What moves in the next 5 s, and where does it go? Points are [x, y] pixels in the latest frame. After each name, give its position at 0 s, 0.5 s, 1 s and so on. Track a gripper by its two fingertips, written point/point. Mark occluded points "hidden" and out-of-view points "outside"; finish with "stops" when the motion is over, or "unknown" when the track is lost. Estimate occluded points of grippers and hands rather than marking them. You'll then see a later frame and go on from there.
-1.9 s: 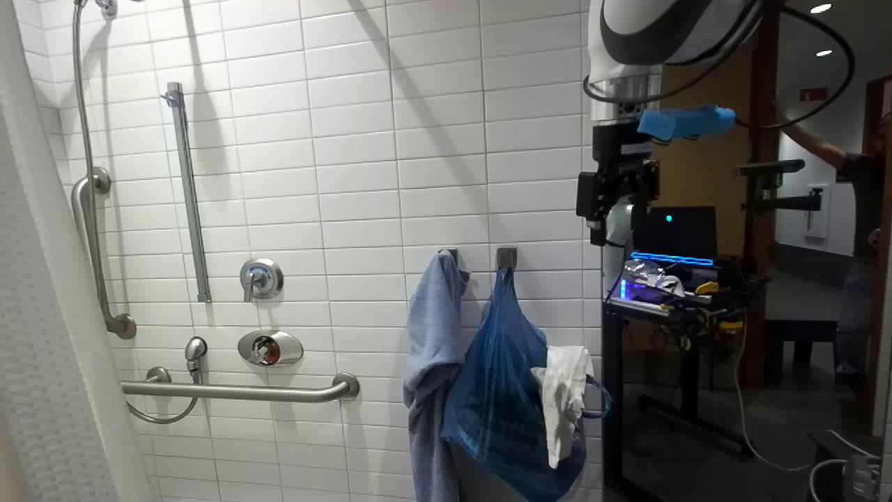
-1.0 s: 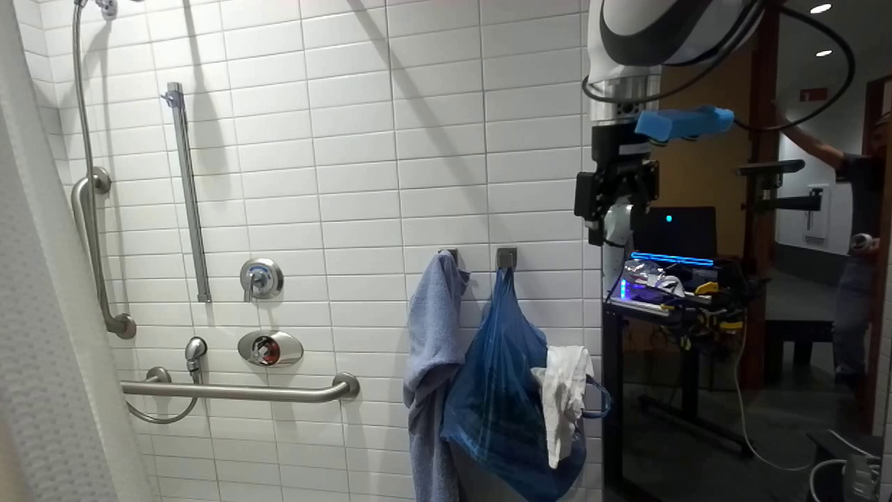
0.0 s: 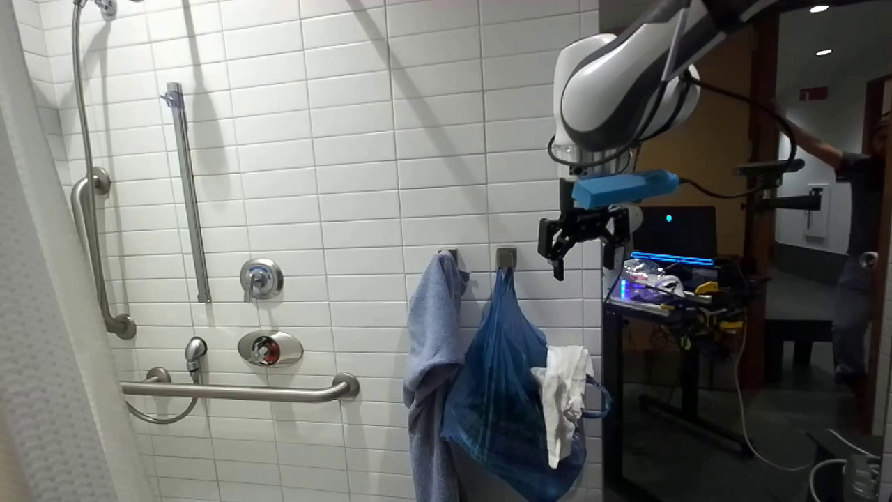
gripper: [606, 270]/[561, 280] [606, 288]/[561, 303] [601, 301]/[557, 319] [579, 313]/[535, 326] [567, 317]/[523, 326] [576, 327]/[533, 335] [583, 336]/[540, 342] [584, 342]/[542, 347] [580, 337]/[540, 339] [583, 344]/[544, 346] [588, 351]/[549, 353]

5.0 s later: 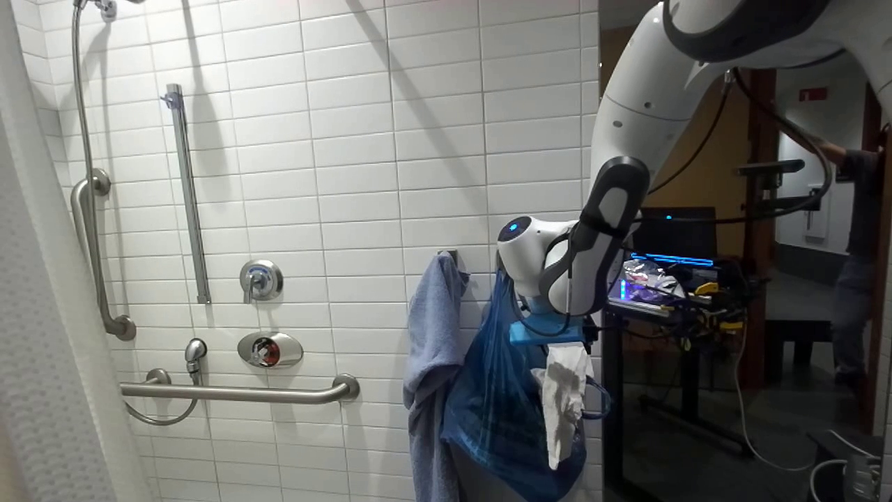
white cloth: [563, 397] [563, 397] [563, 398] [563, 400] [561, 399] [560, 400] [562, 402] [564, 401] [563, 396] [560, 387] [560, 379]
gripper: [588, 351]/[549, 353] [590, 361]/[551, 362] [595, 373]/[557, 373] [594, 373]/[556, 373] [570, 369]/[533, 367] [569, 374]/[531, 371] [574, 380]/[536, 376] [566, 382]/[546, 381] [555, 378]/[554, 378] [546, 361]/[544, 361] [542, 351]/[540, 350]

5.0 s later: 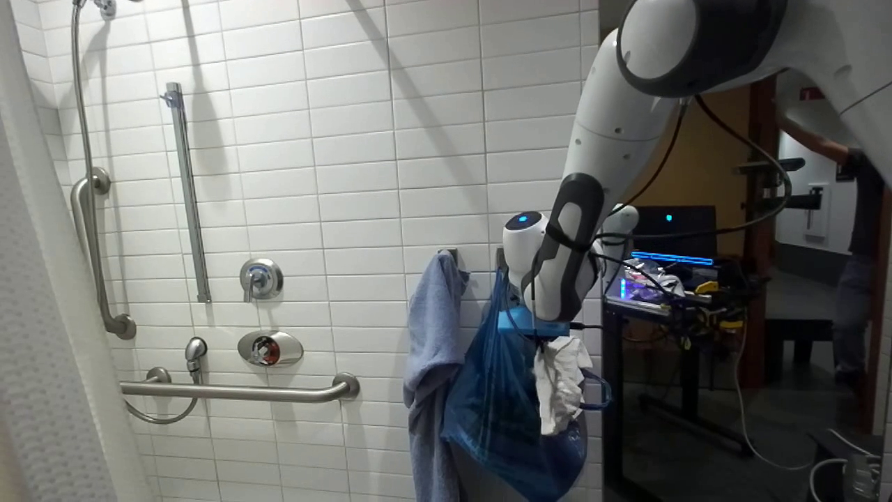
white cloth: [560, 379] [560, 370] [556, 356] [551, 341] [545, 326] [538, 310] [543, 293] [557, 286] [572, 290] [587, 294] [593, 270]
gripper: [542, 351]/[540, 350] [540, 336]/[538, 335] [542, 321]/[540, 320] [545, 295]/[543, 295] [539, 268]/[537, 267] [532, 244]/[530, 243] [539, 221]/[537, 220] [555, 208]/[554, 208] [569, 217]/[567, 216] [588, 227]/[587, 226] [593, 208]/[592, 207]

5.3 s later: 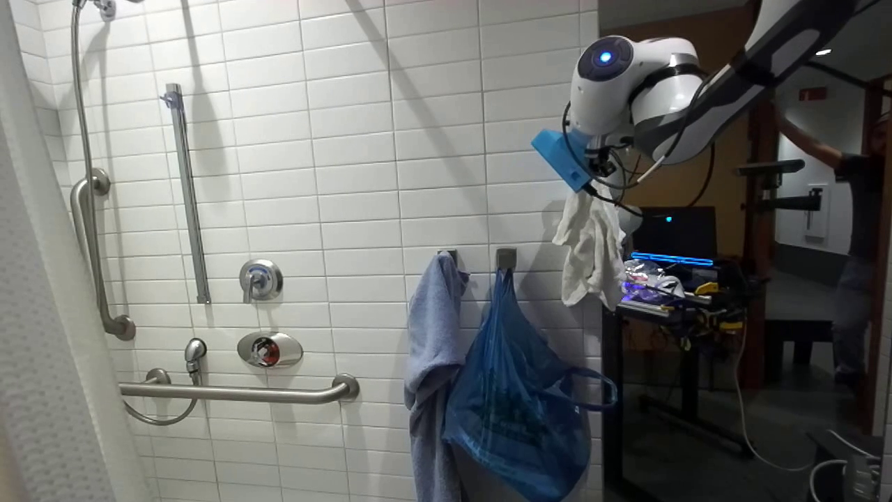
white cloth: [592, 244] [591, 197] [591, 179] [574, 214] [554, 260] [549, 274] [552, 267] [563, 241] [567, 234] stops
gripper: [587, 173]/[586, 172] [584, 122]/[583, 121] [585, 97]/[584, 96] [562, 148]/[560, 148] [544, 196]/[543, 195] [534, 226]/[533, 226] [544, 193]/[543, 192] [559, 165]/[558, 164] stops

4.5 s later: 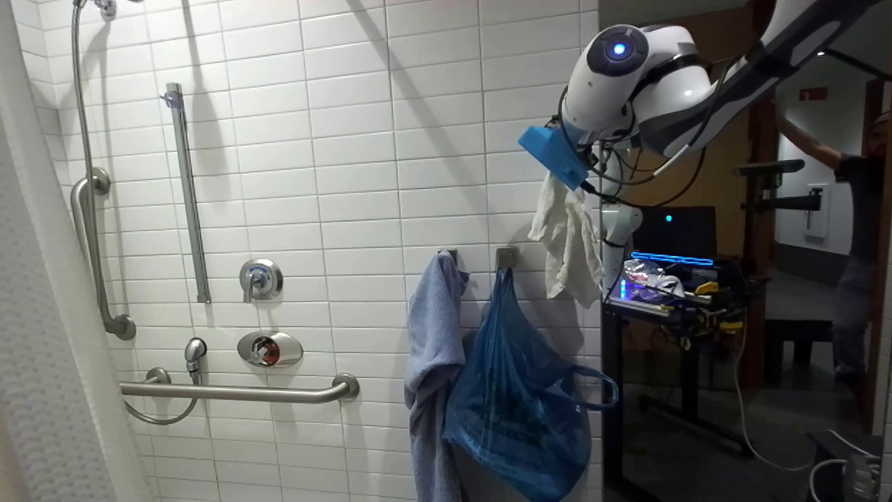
white cloth: [567, 234] [567, 234] [568, 218] [570, 194] [557, 197] [551, 210] [550, 203] [549, 194] [550, 185] [561, 172] [553, 169]
gripper: [560, 163]/[559, 162] [560, 163]/[559, 162] [561, 159]/[560, 158] [560, 117]/[559, 116] [544, 125]/[543, 124] [542, 138]/[541, 137] [540, 128]/[539, 127] [539, 118]/[538, 117] [545, 116]/[545, 115] [557, 102]/[556, 101] [546, 100]/[545, 99]

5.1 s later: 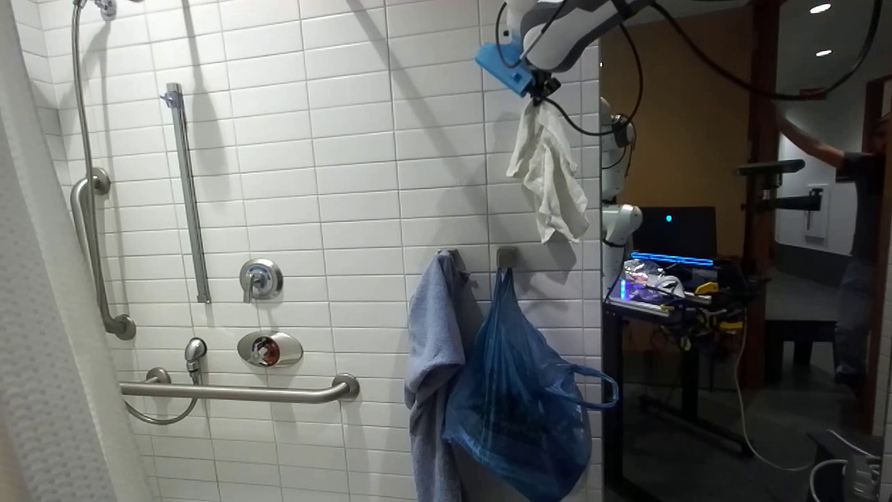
white cloth: [549, 169] [531, 168] [527, 163] [533, 155] [537, 139] [541, 124] [542, 113] [532, 107] [518, 102] [506, 105] [501, 108]
gripper: [538, 103]/[537, 102] [517, 105]/[516, 105] [522, 102]/[521, 102] [530, 84]/[529, 83] [520, 53]/[519, 52] [538, 46]/[537, 45] [542, 34]/[541, 32] [529, 32]/[528, 30] [512, 22]/[511, 21] [499, 26]/[498, 24] [496, 32]/[495, 31]

